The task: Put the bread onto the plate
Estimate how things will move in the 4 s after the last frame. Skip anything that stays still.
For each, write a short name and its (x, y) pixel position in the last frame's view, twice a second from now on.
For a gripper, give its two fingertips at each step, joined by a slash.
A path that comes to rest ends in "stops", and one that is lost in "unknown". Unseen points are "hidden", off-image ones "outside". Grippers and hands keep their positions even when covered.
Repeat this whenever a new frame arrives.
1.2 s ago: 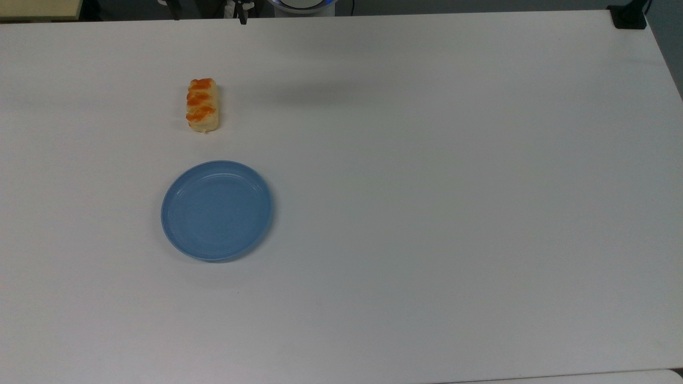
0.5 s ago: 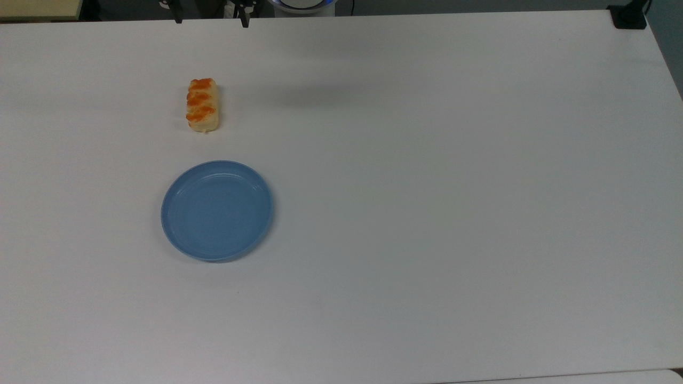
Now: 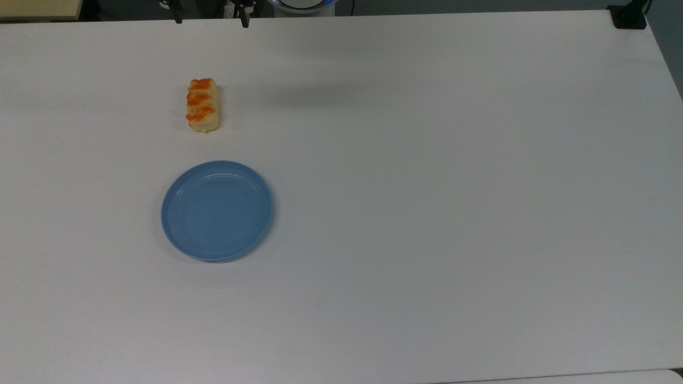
toasted bread roll: (203, 106) (203, 106) (203, 106) (203, 106) (201, 108) (193, 119) (181, 141) (200, 190) (204, 208)
gripper: (183, 20)/(243, 23) (185, 22)/(244, 23) (188, 72)/(241, 69) (183, 100)/(229, 96) (189, 116)/(229, 111) (177, 123)/(199, 122) (169, 150)/(197, 150) (187, 196)/(219, 200) (173, 184)/(223, 190)

